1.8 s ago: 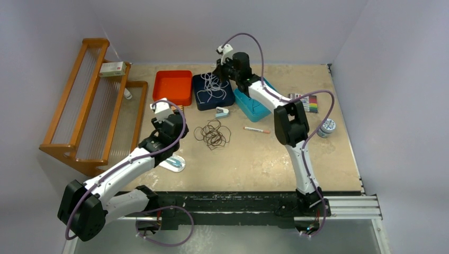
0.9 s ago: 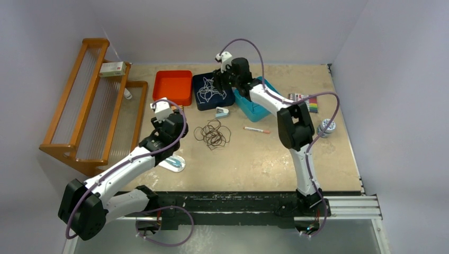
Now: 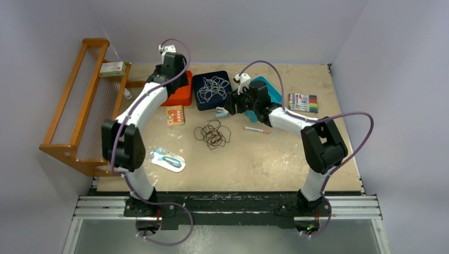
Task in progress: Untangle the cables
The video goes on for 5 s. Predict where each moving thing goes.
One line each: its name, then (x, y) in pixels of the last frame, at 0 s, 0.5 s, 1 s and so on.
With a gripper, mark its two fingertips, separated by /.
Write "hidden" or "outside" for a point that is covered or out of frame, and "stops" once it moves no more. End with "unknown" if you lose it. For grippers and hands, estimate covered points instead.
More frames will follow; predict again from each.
orange tray: (173, 88) (173, 88) (173, 92) (172, 97) stops
small orange notebook: (175, 116) (175, 116) (175, 120) (175, 125) stops
thin brown cable: (210, 133) (210, 133) (210, 133) (210, 133) (210, 133) (210, 133) (210, 133) (210, 133) (208, 129) (206, 125) (205, 121)
robot's left gripper: (169, 83)/(182, 81) (166, 92)/(176, 92) (166, 99)/(176, 99) (166, 112)/(175, 111) (172, 101)/(183, 100) (197, 126)/(207, 126) (201, 127)/(208, 127) (201, 131)/(206, 130) (203, 131)/(203, 131) (200, 113)/(201, 113) (204, 101)/(205, 101)
robot's right gripper: (225, 107)/(233, 102) (225, 106)/(234, 100) (225, 106)/(234, 101) (225, 106)/(234, 100) (227, 105)/(236, 100) (229, 111)/(238, 107) (228, 112)/(237, 108) (228, 112)/(237, 108) (227, 112)/(236, 108) (224, 113)/(235, 106) (211, 114)/(221, 104)

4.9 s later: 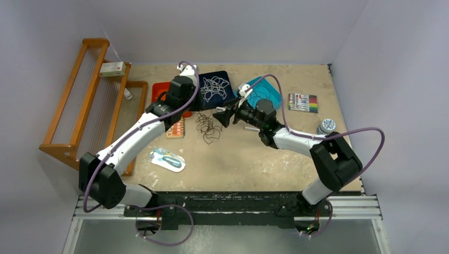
thin brown cable: (205, 122) (206, 115) (208, 109) (205, 90) (199, 68) (197, 57) (197, 58) (196, 57) (190, 48) (177, 32) (172, 28)
long thin brown cable: (208, 127) (210, 125) (212, 124) (214, 127) (213, 129) (213, 130) (212, 130) (212, 130) (213, 131) (219, 133) (224, 134)
robot's left gripper: (204, 101)/(204, 101) (206, 98)/(207, 98) (208, 93)/(209, 93) (207, 61)/(208, 61) (193, 40)/(194, 40) (187, 38)/(188, 38) (187, 39)/(188, 39) (186, 39)/(187, 39) (179, 31)/(180, 31) (161, 5)/(163, 5) outside
robot's right gripper: (213, 114)/(223, 104) (207, 113)/(217, 103) (203, 103)/(211, 96) (205, 118)/(212, 111) (214, 133)/(219, 128) (218, 134)/(225, 128) (216, 124)/(225, 114) (209, 123)/(217, 113) (210, 119)/(210, 118) (225, 133)/(225, 133) (231, 132)/(231, 132)

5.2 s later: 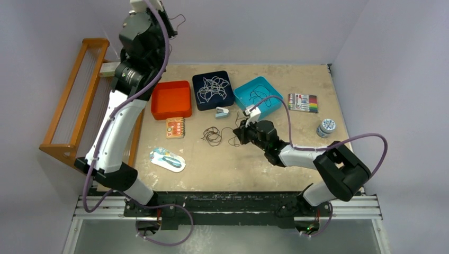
thin brown cable: (174, 32) hidden (168, 72) (166, 97) (167, 101) (167, 103) stops
long thin brown cable: (226, 133) (226, 134) (226, 134) (226, 134) (226, 134) (226, 134) (225, 133) (223, 131) (221, 130) (218, 129) (217, 125)
robot's left gripper: (160, 9)/(161, 9) (158, 42)/(159, 42) (157, 59)/(158, 59) (161, 76)/(162, 76) (163, 89)/(167, 88) (161, 86)/(170, 85) (180, 105)/(189, 103) (199, 108)/(206, 107) (219, 113)/(225, 113) (228, 118)/(230, 118) (226, 108)/(226, 108)
robot's right gripper: (233, 130)/(233, 130) (232, 134)/(232, 134) (231, 135)/(231, 135) (230, 135)/(230, 135) (230, 135)/(230, 135) (230, 134)/(230, 134) (233, 124)/(233, 124) (237, 108)/(237, 108) (234, 107)/(234, 107) (231, 105)/(231, 105) (235, 113)/(243, 110)

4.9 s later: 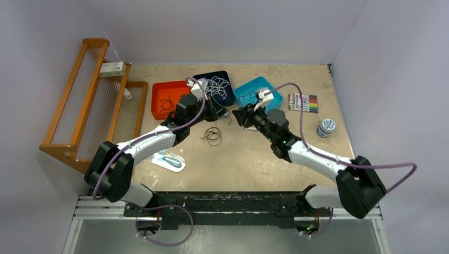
long thin brown cable: (217, 126) (215, 122) (218, 112) (223, 99) (224, 74) (215, 52) (202, 45) (191, 33) (184, 50) (178, 62) (172, 66)
robot's left gripper: (227, 110)/(228, 110) (221, 99)/(222, 99) (219, 91)/(220, 91) (218, 80)/(219, 80) (216, 49)/(217, 49) (197, 14)/(199, 14) outside outside outside (158, 5)/(159, 5) (155, 19)/(156, 19)
robot's right gripper: (233, 110)/(238, 108) (240, 124)/(251, 119) (223, 118)/(233, 109) (207, 112)/(214, 102) (207, 116)/(210, 113) (215, 132)/(217, 130) (218, 134)/(220, 132) (224, 136)/(225, 135) (226, 130)/(230, 127) (229, 127)/(236, 121) (229, 129)/(236, 123)

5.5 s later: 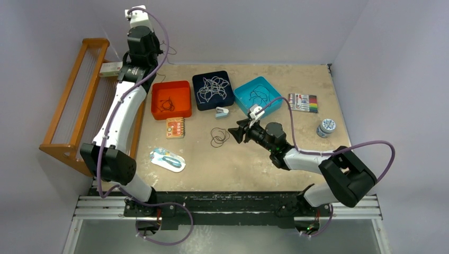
long thin brown cable: (166, 70) (168, 80) (167, 99) stops
robot's left gripper: (149, 40)/(150, 40) (154, 54)/(155, 54) (159, 77)/(160, 77) (163, 95)/(164, 95) (162, 91)/(166, 90) (156, 84)/(167, 83) (161, 105)/(170, 103) (167, 107)/(173, 105) (170, 103)/(172, 103) (175, 98)/(176, 97) (176, 100)/(178, 99)

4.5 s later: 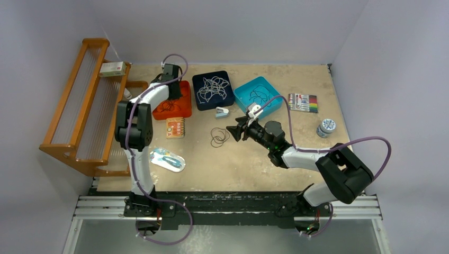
thin black cable: (220, 138) (220, 138) (220, 138) (220, 138) (220, 138) (220, 138) (221, 136) (226, 124) (224, 110) (220, 114) (219, 114)
robot's left gripper: (175, 98)/(176, 98) (175, 99)/(178, 99) (165, 86)/(174, 84) (182, 101)/(192, 100) (196, 118)/(205, 117) (197, 117)/(206, 116) (196, 115)/(204, 113) (198, 105)/(206, 105) (204, 100)/(212, 102) (217, 101)/(225, 106) (218, 103)/(227, 108)
robot's right gripper: (226, 126)/(234, 119) (226, 126)/(234, 119) (227, 126)/(235, 119) (230, 123)/(240, 117) (229, 127)/(237, 123) (226, 133)/(232, 130) (228, 132)/(228, 132) (228, 105)/(228, 105) (229, 89)/(229, 89) (223, 95)/(223, 95) (220, 95)/(220, 95)

